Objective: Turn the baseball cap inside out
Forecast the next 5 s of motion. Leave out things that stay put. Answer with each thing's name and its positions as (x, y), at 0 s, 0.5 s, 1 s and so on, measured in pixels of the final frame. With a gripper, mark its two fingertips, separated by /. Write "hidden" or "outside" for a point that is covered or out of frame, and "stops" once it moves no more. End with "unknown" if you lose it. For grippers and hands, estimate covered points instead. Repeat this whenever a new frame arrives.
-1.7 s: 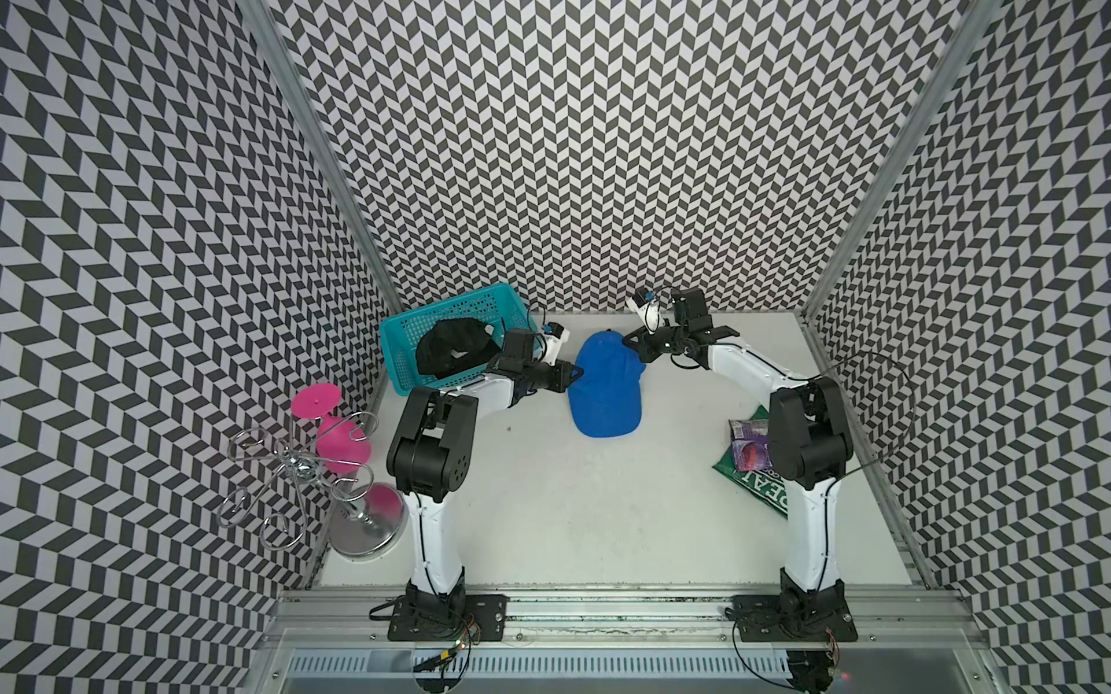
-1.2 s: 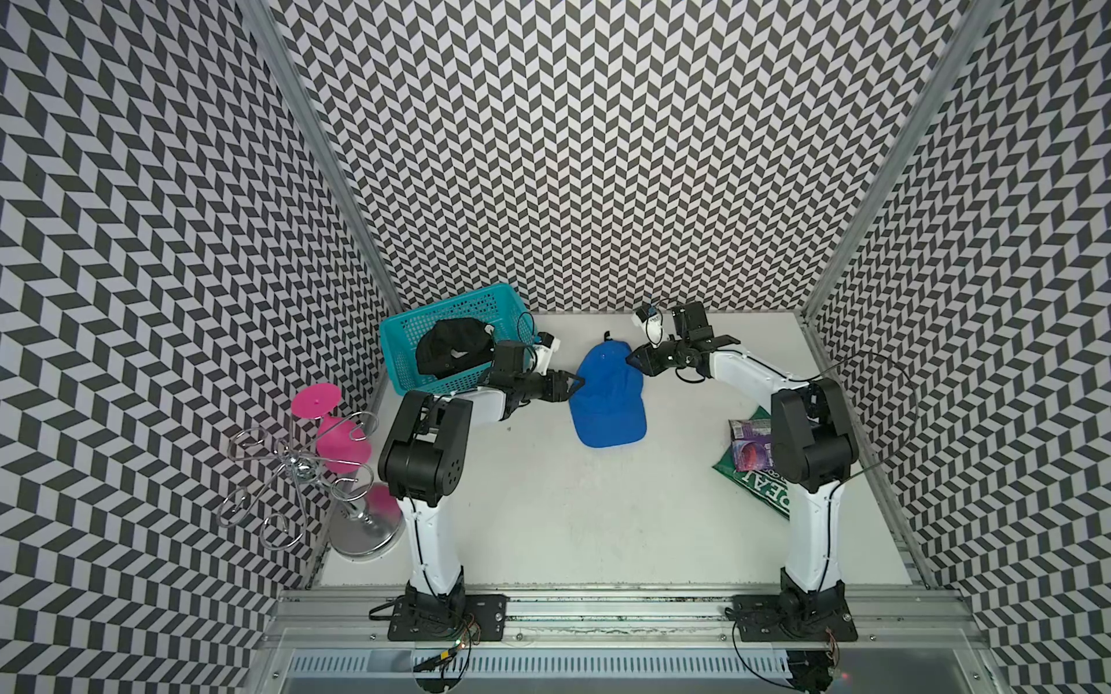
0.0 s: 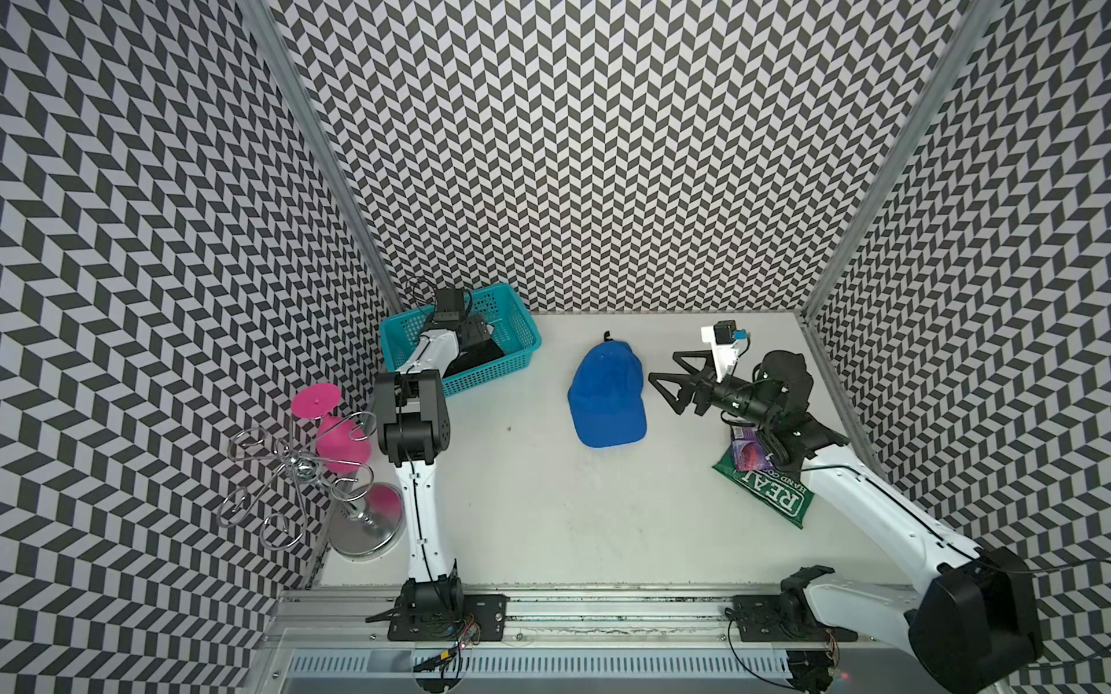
black baseball cap: (457, 347) (458, 348) (450, 313) (527, 334) (627, 371) (638, 375) (654, 370) (656, 385) (646, 375) (620, 328) (630, 333)
robot's left gripper: (443, 341)/(478, 328) (442, 346)/(451, 342) (440, 295)/(442, 295) (522, 289)/(523, 290) (631, 337)/(633, 339) (575, 339)/(607, 363) (576, 357)/(593, 366) (612, 370)/(614, 385) (620, 376)/(620, 377) (595, 337)/(596, 337) (605, 344)/(606, 343)
robot's right gripper: (649, 376)/(671, 357) (647, 380)/(670, 363) (654, 372)/(676, 354) (658, 354)/(679, 328) (627, 372)/(643, 352) (656, 374)/(657, 373) (676, 369)/(676, 366) (684, 385)/(682, 381) (682, 381)/(680, 363) (708, 369)/(746, 341) (627, 386)/(673, 348)

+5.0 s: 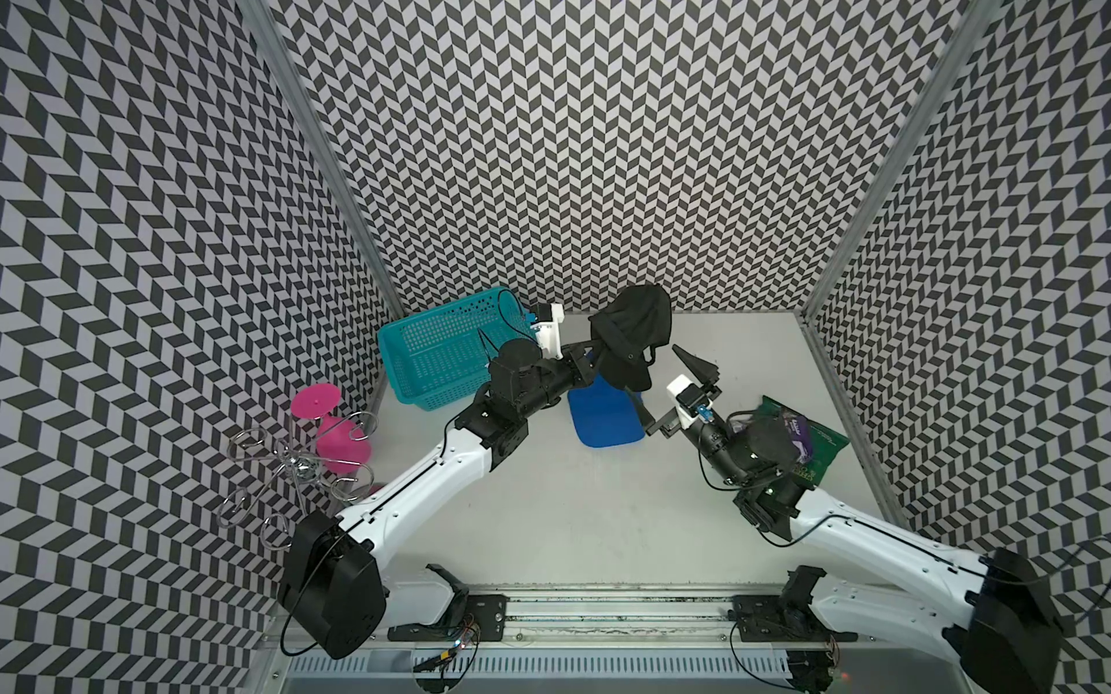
black baseball cap: (630, 333) (631, 341) (632, 349) (627, 357) (618, 366) (611, 388) (618, 408) (636, 413) (640, 401) (646, 399) (654, 403)
robot's left gripper: (605, 344)/(606, 343) (607, 349)/(609, 349) (608, 359)/(609, 359) (610, 368)/(611, 368) (602, 375)/(604, 376) (589, 381)/(590, 383) (593, 383)/(594, 385) (619, 383)/(625, 390) (537, 371)/(573, 385) (596, 357)/(625, 404) (641, 376)/(643, 379)
robot's right gripper: (627, 386)/(673, 348) (624, 373)/(667, 341) (635, 336)/(687, 315) (624, 330)/(674, 305) (629, 333)/(673, 302) (623, 365)/(629, 356) (611, 427)/(612, 418) (614, 431)/(612, 425) (638, 401)/(636, 394) (642, 408)/(638, 402) (650, 415)/(639, 397)

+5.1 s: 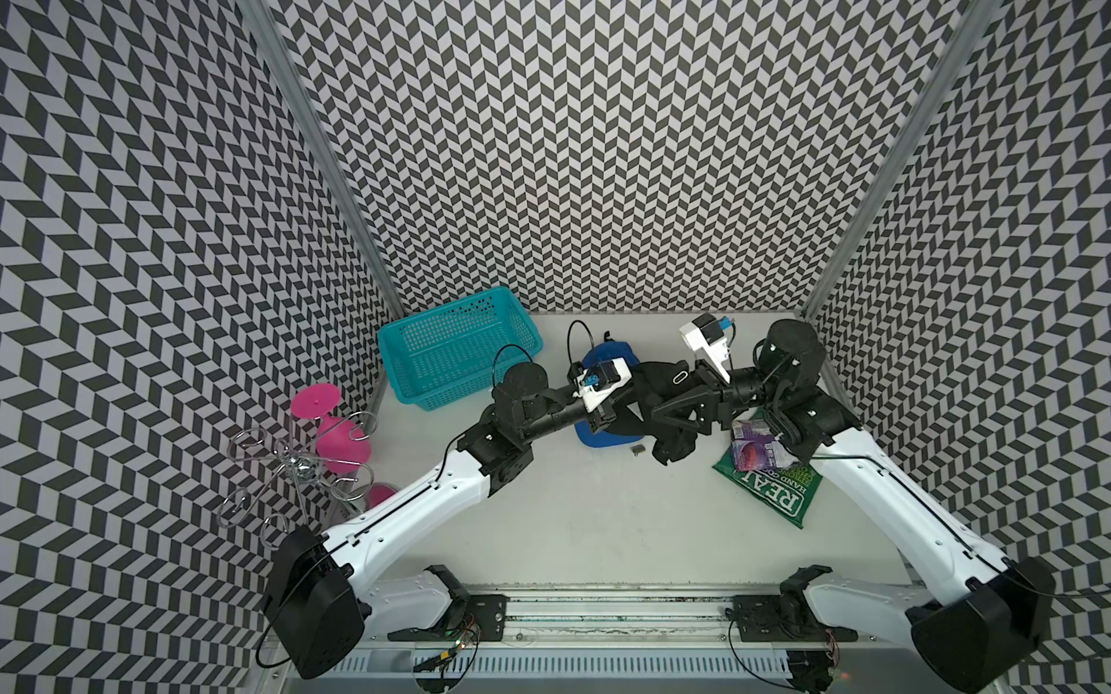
black baseball cap: (656, 404) (660, 404) (642, 417) (620, 403) (616, 393) (618, 391) (634, 400) (655, 412) (646, 418) (649, 410) (651, 400)
robot's left gripper: (640, 377)/(642, 379) (635, 380)/(636, 381) (620, 396)/(621, 398) (602, 365)/(604, 366) (596, 361)/(597, 361) (601, 359)/(602, 359) (580, 365)/(581, 366) (604, 381)/(606, 384) (584, 381)/(601, 390) (587, 366)/(607, 393) (644, 382)/(653, 411)
robot's right gripper: (654, 413)/(642, 392) (662, 376)/(662, 374) (666, 387)/(666, 387) (701, 358)/(714, 348) (662, 420)/(699, 379) (637, 383)/(679, 356) (649, 378)/(651, 375) (640, 414)/(638, 411) (654, 414)/(652, 410) (647, 389)/(646, 387) (646, 388)/(645, 385)

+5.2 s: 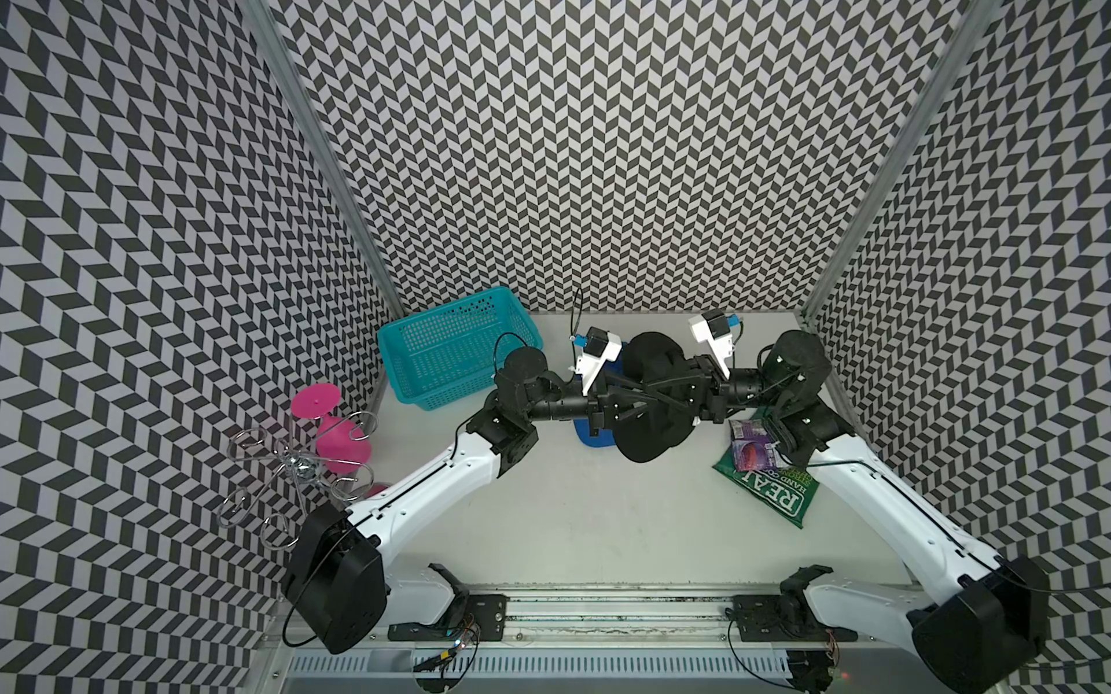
black baseball cap: (653, 396) (661, 387) (647, 399) (643, 397) (647, 401) (651, 416) (636, 392) (621, 367) (614, 360) (612, 364) (610, 369)
robot's left gripper: (653, 392)/(656, 401) (648, 390)/(649, 392) (618, 392)/(620, 393) (622, 389)/(623, 390) (633, 400)/(634, 401) (643, 407)/(644, 408) (596, 390)/(630, 412) (564, 378)/(585, 380) (576, 374)/(577, 375) (589, 361)/(590, 362) (584, 380)/(585, 380)
robot's right gripper: (647, 389)/(646, 384) (666, 370)/(665, 362) (687, 369)/(687, 369) (696, 373)/(710, 378) (654, 352)/(677, 345) (621, 379)/(644, 372) (645, 372)/(649, 371) (650, 327)/(651, 325) (644, 341)/(643, 338) (635, 357)/(634, 355) (694, 310)/(714, 306)

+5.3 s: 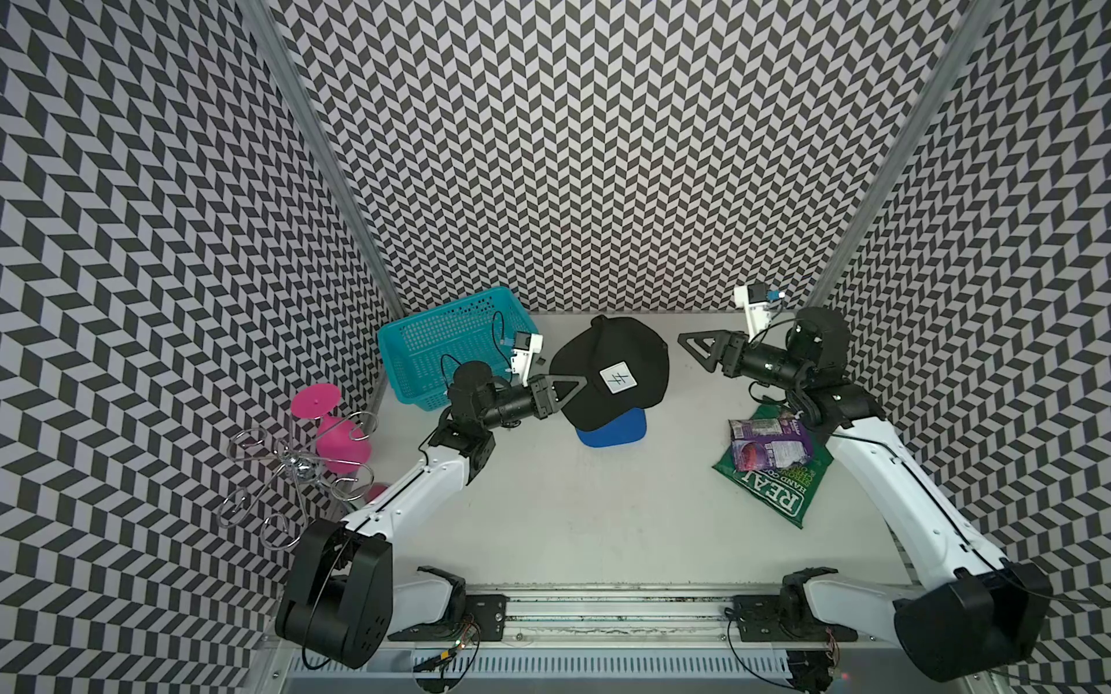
black baseball cap: (609, 371) (609, 373) (615, 375) (625, 377) (647, 378) (679, 376) (685, 390) stops
robot's left gripper: (584, 382)/(584, 382) (584, 383)/(585, 383) (582, 383)/(587, 384) (580, 378)/(588, 380) (618, 397)/(621, 397) (670, 413)/(674, 412) (675, 429)/(694, 417) (662, 430)/(690, 409) (619, 381)/(655, 370) (437, 393)/(480, 377) (424, 425)/(467, 411)
robot's right gripper: (679, 338)/(694, 338) (661, 365)/(667, 367) (660, 367)/(661, 367) (667, 367)/(668, 367) (685, 351)/(686, 351) (702, 345)/(703, 345) (711, 361)/(712, 360) (711, 361)/(712, 361) (698, 343)/(729, 331) (734, 357)/(781, 362) (744, 405)/(790, 415)

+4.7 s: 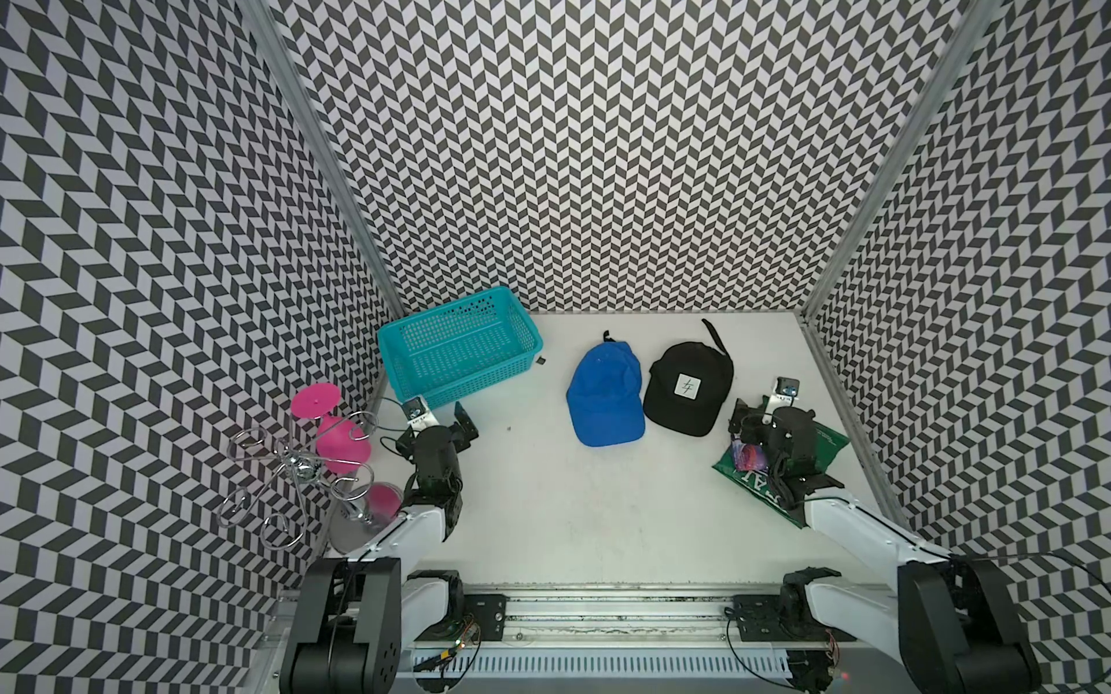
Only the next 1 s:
robot's left gripper: (415, 427)/(457, 407) (429, 411)/(473, 399) (429, 408)/(473, 397)

